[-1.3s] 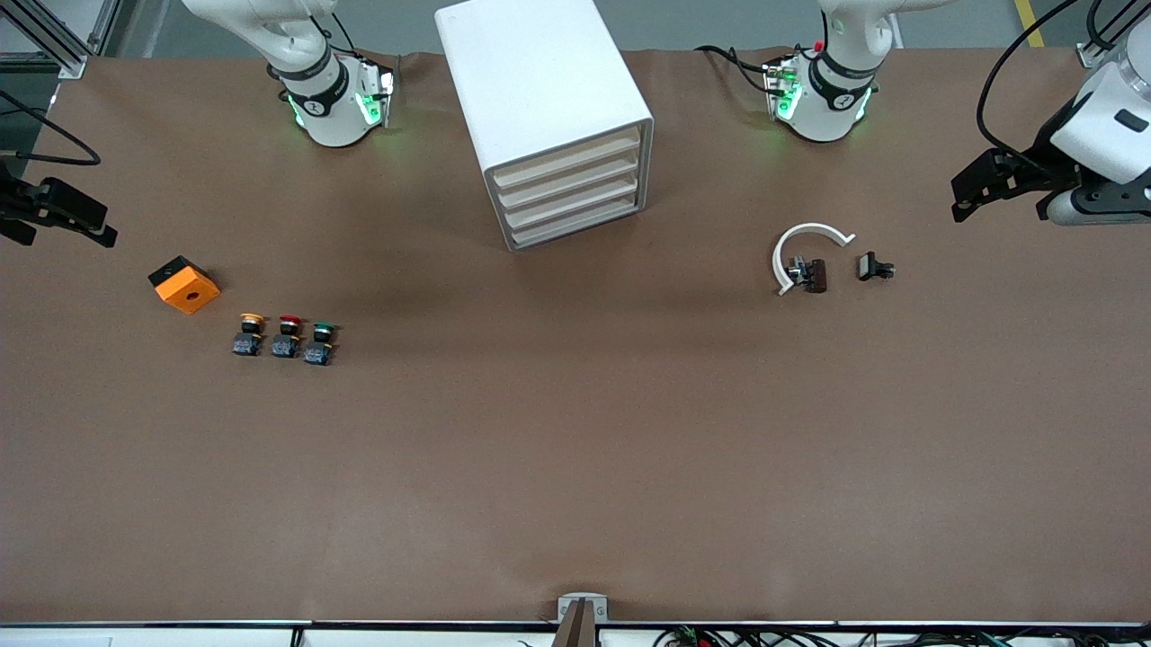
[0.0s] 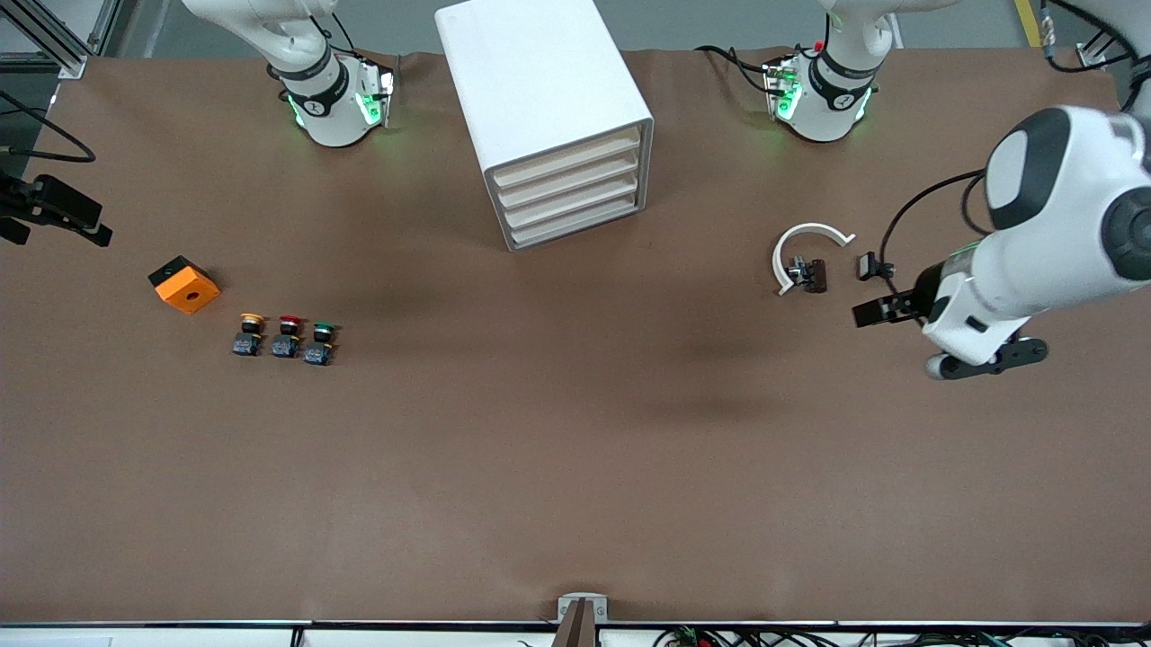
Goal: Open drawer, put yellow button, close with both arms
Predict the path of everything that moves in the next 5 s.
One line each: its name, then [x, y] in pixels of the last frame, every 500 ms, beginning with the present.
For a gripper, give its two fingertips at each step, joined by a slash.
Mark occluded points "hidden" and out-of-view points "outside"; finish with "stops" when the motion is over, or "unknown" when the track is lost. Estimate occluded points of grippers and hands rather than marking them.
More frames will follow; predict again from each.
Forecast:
white cabinet drawer: [549, 97] [549, 97] [549, 97] [549, 97] [549, 97] [549, 97] [549, 97] [549, 97] [549, 97] [553, 108] [560, 127]
robot's left gripper: [861, 319]/[919, 307] [776, 344]/[817, 312] [706, 352]/[726, 304] [658, 336]/[658, 286] [615, 282]/[621, 236] [591, 245]/[590, 210] [582, 200]/[581, 176] [575, 180]/[574, 160] [574, 168]/[572, 154] [570, 161]/[570, 155] [574, 168]/[574, 163]
robot's right gripper: [29, 237]/[106, 239] [24, 236]/[101, 239] [43, 253]/[114, 258] [64, 309]/[130, 317] [123, 343]/[177, 346] [169, 352]/[219, 353] [208, 351]/[254, 348] [218, 343]/[263, 340] [229, 336]/[264, 334] stops

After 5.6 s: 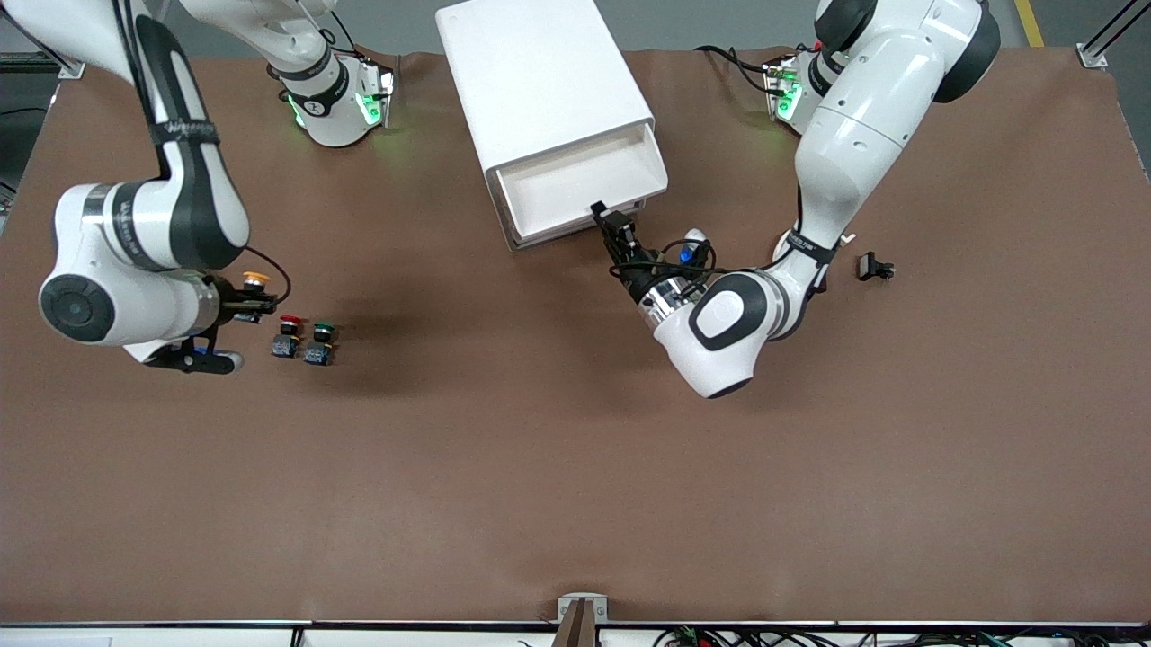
yellow push button: [250, 297] [349, 242] [468, 193] [544, 196] [575, 204] [588, 197] [586, 196] [588, 194] [590, 196] hidden hidden
robot's left gripper: [594, 208]/[594, 204] [603, 242]/[602, 231] [636, 307]/[636, 268] [717, 346]/[721, 293] [777, 370]/[788, 314] [790, 390]/[819, 339] [731, 366]/[777, 332] [700, 332]/[752, 312] [655, 305]/[709, 294] [625, 278]/[678, 270] [596, 245]/[647, 237]
robot's right gripper: [241, 297]/[266, 300] [319, 233]/[344, 245] [459, 177]/[478, 197] [545, 190]/[558, 212] [571, 198]/[584, 220] [580, 189]/[593, 210] [573, 185]/[586, 206] [574, 182]/[589, 206] [569, 169]/[597, 215] [547, 151]/[581, 198] [417, 139]/[469, 174]

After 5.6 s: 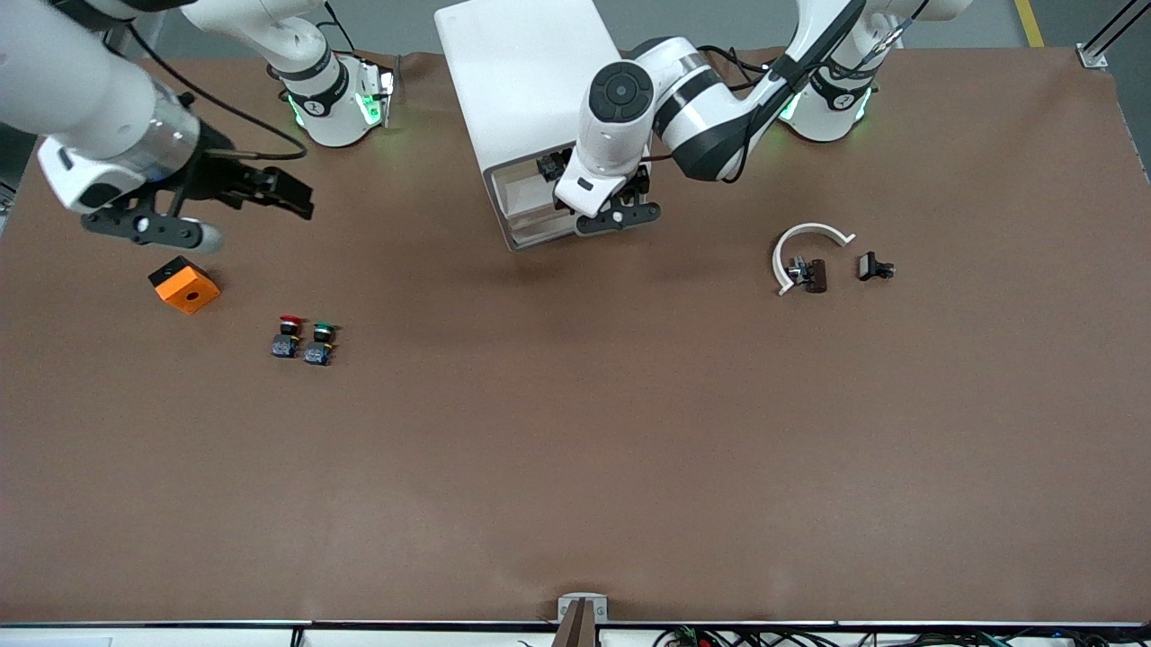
white cabinet drawer: [559, 128] [549, 98] stops
robot's left gripper: [571, 207]/[620, 198] [559, 180]/[607, 170] [560, 187]/[609, 175] [620, 272]/[668, 252] [746, 347]/[794, 325] [874, 355]/[929, 329] [987, 300]/[1063, 282] [985, 210]/[1061, 201] [970, 182]/[1044, 174] [978, 182]/[1055, 177] [995, 183]/[1072, 176]
robot's right gripper: [240, 204]/[305, 213] [136, 235]/[201, 241] [74, 247]/[143, 253] [47, 252]/[118, 258] [24, 250]/[98, 254] [5, 238]/[83, 242] stops

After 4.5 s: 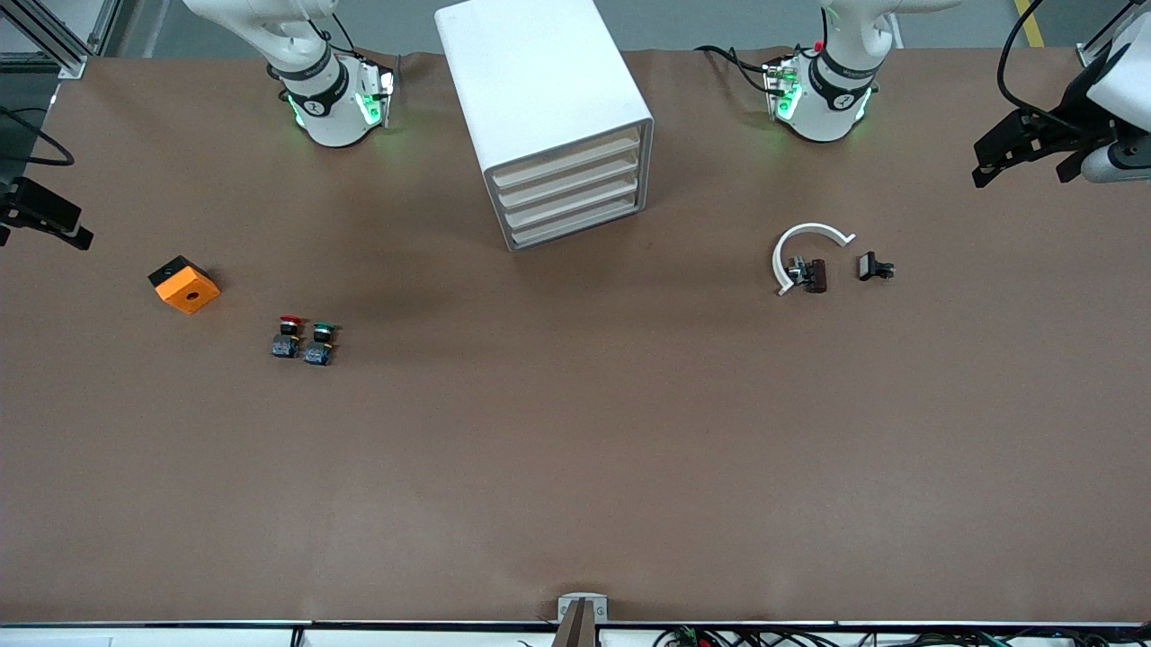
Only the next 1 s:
robot's left gripper: [978, 182]/[1055, 177] [996, 183]/[1073, 176] [1002, 183]/[1079, 175]

